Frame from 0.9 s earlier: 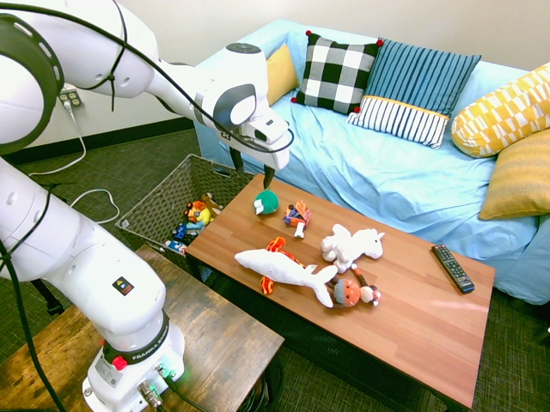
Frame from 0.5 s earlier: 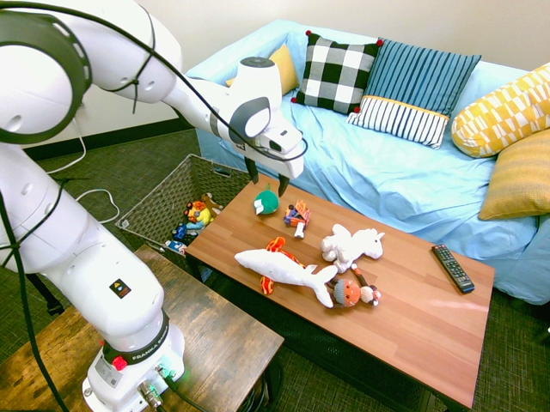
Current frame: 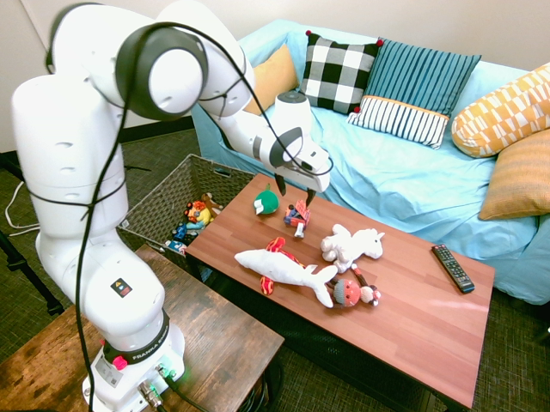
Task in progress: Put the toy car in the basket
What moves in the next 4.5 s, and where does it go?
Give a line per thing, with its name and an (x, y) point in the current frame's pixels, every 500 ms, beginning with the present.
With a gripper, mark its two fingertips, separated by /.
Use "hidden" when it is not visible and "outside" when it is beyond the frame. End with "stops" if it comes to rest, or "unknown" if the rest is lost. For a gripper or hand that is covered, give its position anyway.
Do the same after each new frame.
orange and purple toy car: (297, 218) (297, 218) (296, 218) (295, 218) (291, 212) (295, 199) (266, 161) (214, 175) hidden hidden
gripper: (315, 202)/(293, 192) (312, 207)/(292, 198) (313, 215)/(293, 207) (312, 214)/(297, 208) (310, 211)/(304, 209) (313, 193)/(312, 193) (252, 144)/(252, 143) (198, 171)/(198, 171) (197, 164)/(197, 164) (205, 160)/(202, 160)

